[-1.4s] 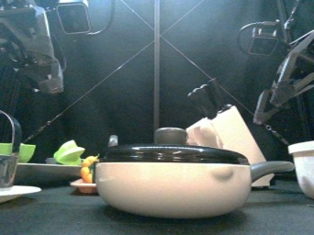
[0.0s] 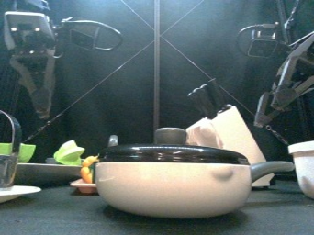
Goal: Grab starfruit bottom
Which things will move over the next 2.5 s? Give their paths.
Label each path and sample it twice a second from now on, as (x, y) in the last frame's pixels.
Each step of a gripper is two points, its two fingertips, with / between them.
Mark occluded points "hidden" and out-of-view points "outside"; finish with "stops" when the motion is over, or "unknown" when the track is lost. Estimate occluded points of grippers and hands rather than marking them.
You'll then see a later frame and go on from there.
green starfruit half: (16, 153) (11, 151) (7, 150) (2, 148) stops
left gripper: (46, 118)/(41, 117) (40, 126)/(30, 124) (33, 134)/(20, 131) (27, 141)/(10, 138) (12, 141)/(0, 137) outside

